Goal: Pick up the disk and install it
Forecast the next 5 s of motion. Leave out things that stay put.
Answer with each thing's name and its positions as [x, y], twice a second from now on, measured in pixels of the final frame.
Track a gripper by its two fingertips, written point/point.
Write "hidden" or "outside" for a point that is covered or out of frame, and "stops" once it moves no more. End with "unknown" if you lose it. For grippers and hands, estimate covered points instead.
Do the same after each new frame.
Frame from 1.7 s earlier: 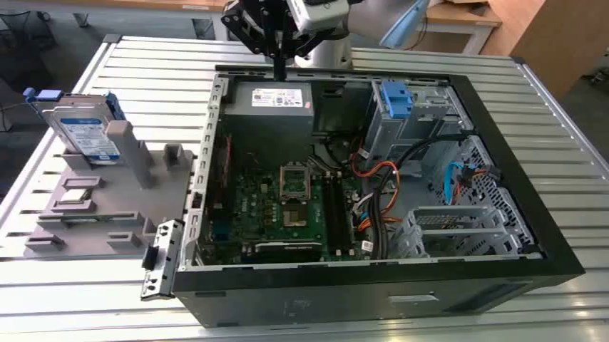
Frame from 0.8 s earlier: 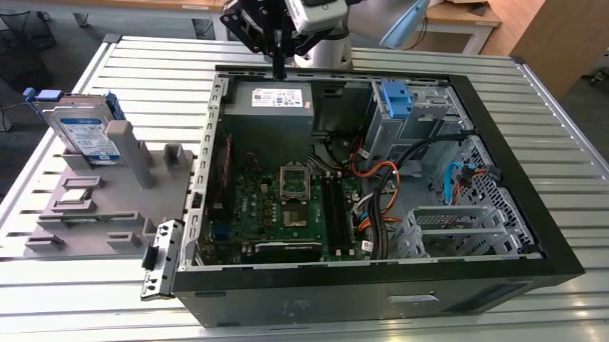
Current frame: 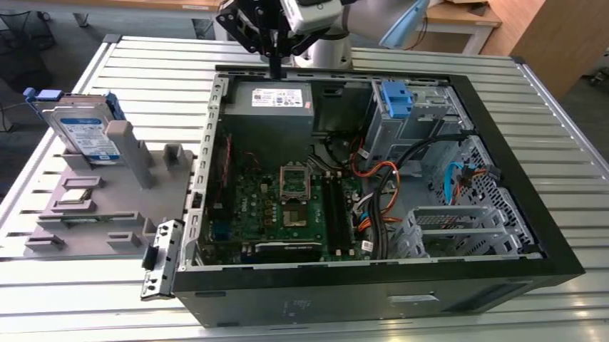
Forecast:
gripper: [279, 79]/[278, 79] [276, 79]/[276, 79] [274, 79]/[274, 79] [274, 79]/[273, 79] [273, 79]/[272, 79] [270, 79]/[270, 79] [267, 79]/[266, 79] [264, 79]/[264, 79] [261, 79]/[260, 79] [256, 79]/[256, 79] [254, 79]/[253, 79]

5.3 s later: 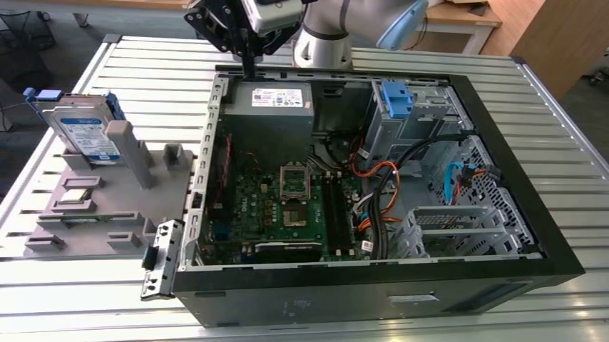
gripper: [253, 79]/[253, 79] [251, 79]/[251, 79] [248, 79]/[248, 79] [246, 79]/[246, 79] [244, 79]/[243, 79] [240, 79]/[239, 79] [235, 80]/[235, 79] [231, 80]/[231, 80] stops

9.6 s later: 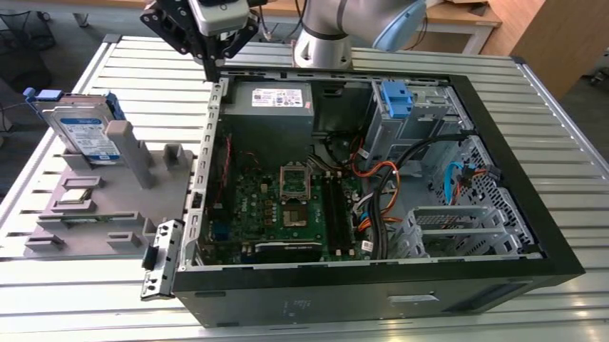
gripper: [217, 83]/[217, 83] [214, 83]/[213, 83] [208, 83]/[208, 83] [201, 83]/[201, 83] [194, 83]/[194, 83] [189, 83]/[188, 83] [183, 83]/[183, 83] [178, 83]/[177, 83] [172, 83]/[172, 82] [166, 82]/[166, 82] [160, 82]/[159, 82]

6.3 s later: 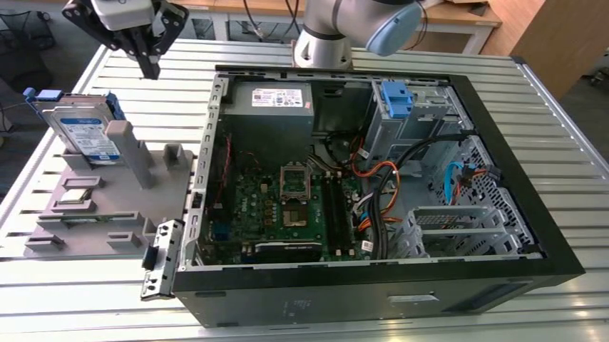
gripper: [157, 81]/[156, 81] [154, 79]/[154, 79] [149, 79]/[148, 79] [142, 79]/[142, 79] [136, 78]/[136, 78] stops

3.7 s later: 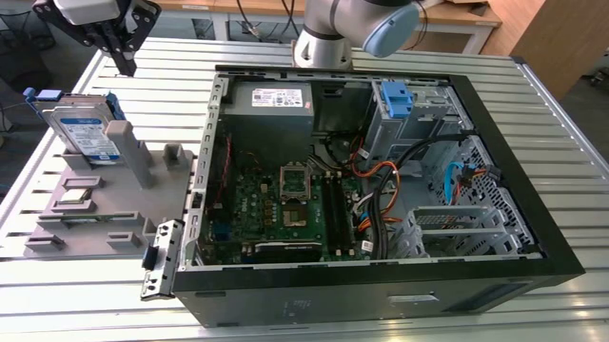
gripper: [133, 78]/[133, 78] [133, 78]/[132, 78] [132, 78]/[132, 78] [131, 77]/[130, 77] [127, 76]/[127, 76] [123, 76]/[123, 76] [118, 76]/[118, 76] [113, 76]/[112, 76] [106, 76]/[105, 76] [100, 76]/[99, 76] [93, 76]/[93, 76]

